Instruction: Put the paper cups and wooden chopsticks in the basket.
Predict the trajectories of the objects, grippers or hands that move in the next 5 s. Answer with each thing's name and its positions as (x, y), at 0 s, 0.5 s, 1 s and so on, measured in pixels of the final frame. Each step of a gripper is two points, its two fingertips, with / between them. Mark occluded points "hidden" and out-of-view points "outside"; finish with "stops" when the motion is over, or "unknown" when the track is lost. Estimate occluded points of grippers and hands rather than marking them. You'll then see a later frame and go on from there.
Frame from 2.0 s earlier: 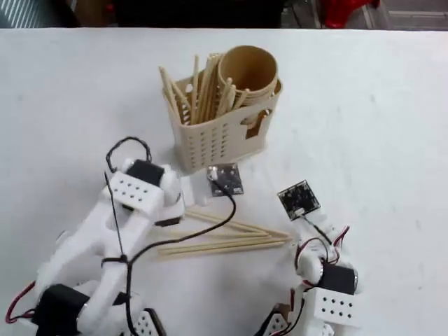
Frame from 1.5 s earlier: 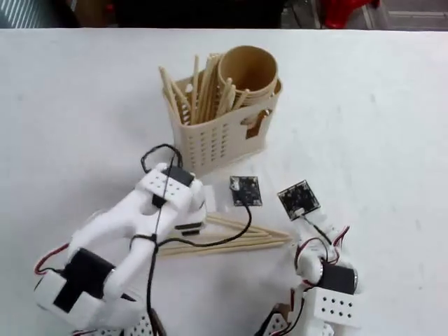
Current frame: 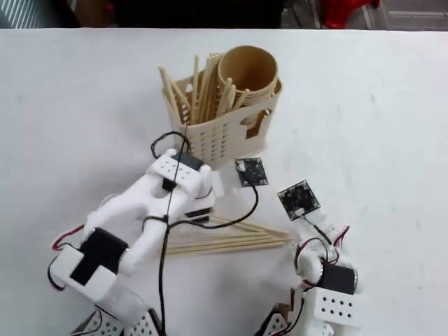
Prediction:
wooden chopstick: (225, 220) (207, 197) (208, 156) (221, 88) (212, 17) (201, 29) (195, 58) (196, 95) stops
wooden chopstick: (205, 218) (188, 200) (189, 166) (198, 107) (203, 32) (195, 45) (190, 67) (191, 93) stops
wooden chopstick: (224, 245) (224, 245) (224, 245) (224, 245) (224, 245) (224, 245) (224, 245) (224, 245) (224, 245) (224, 245) (224, 234)
wooden chopstick: (201, 236) (201, 236) (201, 236) (201, 236) (201, 236) (201, 236) (201, 236) (201, 236) (201, 236) (201, 236) (200, 225)
wooden chopstick: (204, 244) (204, 244) (204, 244) (204, 244) (204, 244) (204, 244) (204, 244) (204, 244) (204, 244) (204, 244) (203, 230)
left gripper: (198, 211)/(199, 218) (186, 196)/(188, 202) (183, 165)/(185, 170) (189, 109)/(193, 113) (204, 18)/(216, 23) (193, 33)/(205, 34) (180, 48)/(195, 50) (174, 113)/(187, 121) (182, 232)/(183, 251) (183, 243)/(183, 260) (185, 225)/(186, 240)

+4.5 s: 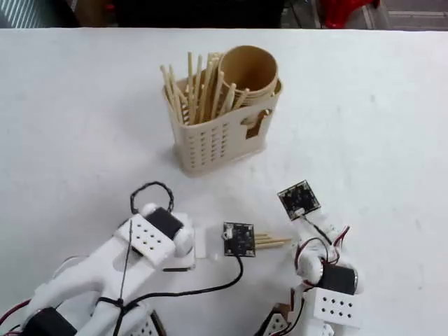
wooden chopstick: (216, 251) (218, 253) (218, 253) (218, 252) (218, 246) (218, 241) (218, 239) (218, 242) (218, 242) (212, 220) (206, 199)
wooden chopstick: (224, 245) (224, 234) (225, 229) (225, 229) (225, 229) (225, 229) (225, 229) (225, 229) (225, 229) (218, 215) (212, 201)
wooden chopstick: (201, 236) (200, 225) (200, 216) stops
wooden chopstick: (204, 244) (203, 230) (203, 220) stops
left gripper: (183, 243)/(183, 260) (185, 225)/(186, 240) (186, 220)/(187, 237) (180, 246)/(179, 264) (183, 235)/(183, 252) (185, 224)/(186, 241) (186, 220)/(188, 237) (182, 220)/(184, 249) (185, 221)/(187, 245) (180, 212)/(182, 229) (174, 203)/(176, 212)

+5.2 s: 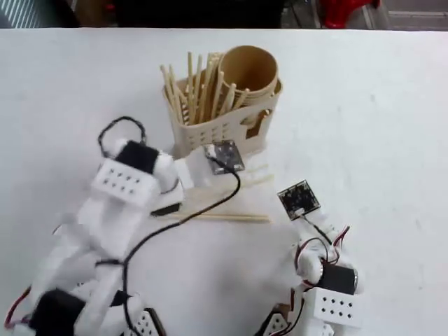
wooden chopstick: (203, 190) (190, 61) (193, 56) (181, 57) (194, 83) (199, 98) stops
wooden chopstick: (209, 196) (209, 197) (209, 197) (209, 197) (209, 197) (209, 197) (209, 197) (209, 197) (205, 192) (205, 156) (206, 104)
left gripper: (172, 199)/(174, 206) (172, 84)/(178, 87) (188, 60)/(196, 63) (178, 69)/(186, 71) (161, 78)/(177, 78) (164, 145)/(174, 151) (185, 188)/(191, 202) (195, 194)/(199, 205) (195, 192)/(198, 199) (186, 166)/(190, 172) (177, 122)/(183, 127)

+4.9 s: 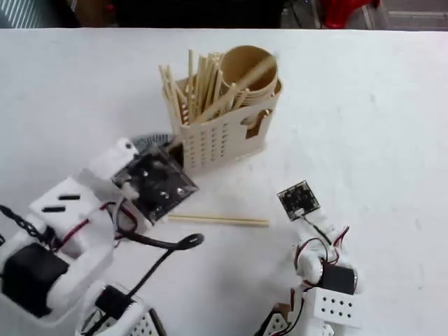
wooden chopstick: (190, 92) hidden hidden hidden (200, 98) stops
wooden chopstick: (209, 114) (194, 61) (186, 29) hidden (177, 103) (177, 103) (177, 103) (177, 103) hidden hidden hidden
wooden chopstick: (202, 218) (202, 218) (202, 218) (202, 218) (202, 218) (202, 218) (202, 217) (202, 208) (196, 158) (189, 98) (187, 52)
wooden chopstick: (202, 220) (202, 220) (202, 220) (202, 220) (202, 220) (202, 220) (203, 236) stops
left gripper: (176, 136)/(182, 141) (180, 67)/(188, 70) (184, 28)/(194, 30) (188, 36)/(198, 39) (165, 139)/(174, 148) (176, 195)/(181, 209) (180, 205)/(183, 220) (187, 206)/(188, 214) (186, 157)/(189, 163) (182, 98)/(188, 103) (183, 51)/(190, 55)

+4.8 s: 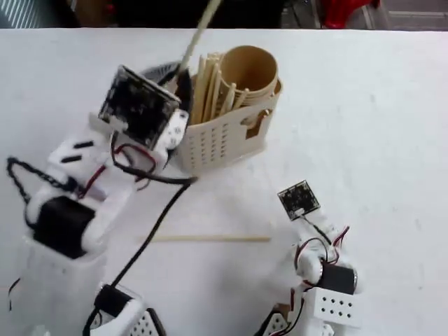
wooden chopstick: hidden hidden hidden hidden (178, 154) (191, 115) (193, 97) stops
wooden chopstick: (185, 62) (191, 38) (203, 78) (202, 95) hidden hidden (214, 97) stops
beige plastic basket: (222, 122) (222, 122) (222, 122) (222, 122) (221, 160) (234, 137) (230, 123) stops
stack of brown paper cups: (247, 83) (247, 83) (247, 83) (247, 83) (239, 169) (264, 113) (256, 90) stops
left gripper: (180, 62)/(188, 67) (187, 35)/(195, 37) (188, 32)/(203, 35) (184, 76)/(200, 86) (183, 183)/(188, 200) (197, 129)/(206, 144) (194, 92)/(205, 106) (187, 165)/(192, 180) (184, 216)/(185, 232) (188, 220)/(189, 237) (189, 215)/(191, 232)

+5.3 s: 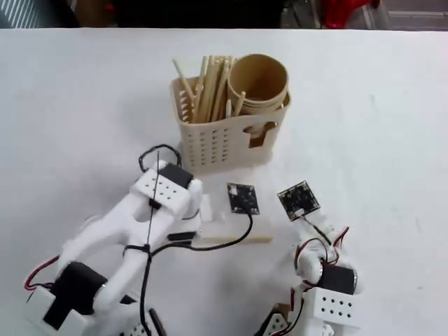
wooden chopstick: (204, 240) (204, 240) (202, 232) (197, 210) (194, 152) (171, 67) (186, 43) (190, 46) (185, 66) (182, 94) (186, 97)
left gripper: (186, 223)/(187, 239) (187, 229)/(188, 249) (189, 228)/(191, 238) (191, 209)/(193, 215) (186, 155)/(189, 160) (165, 65)/(174, 68) (181, 39)/(191, 41) (186, 43)/(196, 45) (180, 47)/(192, 49) (153, 72)/(168, 74) (125, 111)/(140, 113)

